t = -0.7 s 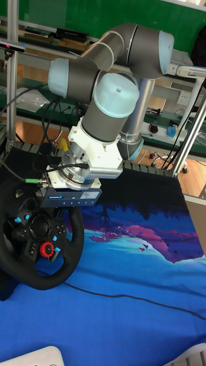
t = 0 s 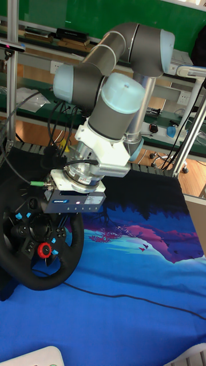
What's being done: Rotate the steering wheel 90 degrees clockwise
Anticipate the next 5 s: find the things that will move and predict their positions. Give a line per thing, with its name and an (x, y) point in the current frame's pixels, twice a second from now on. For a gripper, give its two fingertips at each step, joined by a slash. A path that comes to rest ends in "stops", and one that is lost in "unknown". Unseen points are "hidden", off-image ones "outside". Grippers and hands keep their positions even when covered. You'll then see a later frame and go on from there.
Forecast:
robot gripper: (59, 226)/(62, 226) (57, 220)/(60, 220) (55, 213)/(59, 214) (54, 210)/(57, 210) (56, 219)/(60, 219) (59, 222)/(63, 222) (64, 221)/(67, 221) (68, 220)/(72, 220) (75, 203)/(78, 204) (89, 183)/(92, 183) (104, 161)/(108, 162)

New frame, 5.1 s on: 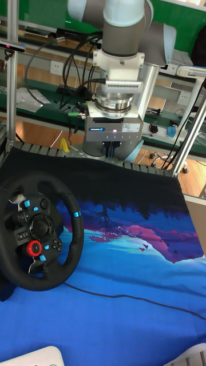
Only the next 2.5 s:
robot gripper: (108, 157)/(111, 158) (105, 159)/(109, 159) (102, 160)/(107, 160) (101, 161)/(105, 161) (100, 162)/(104, 163) (101, 163)/(105, 163)

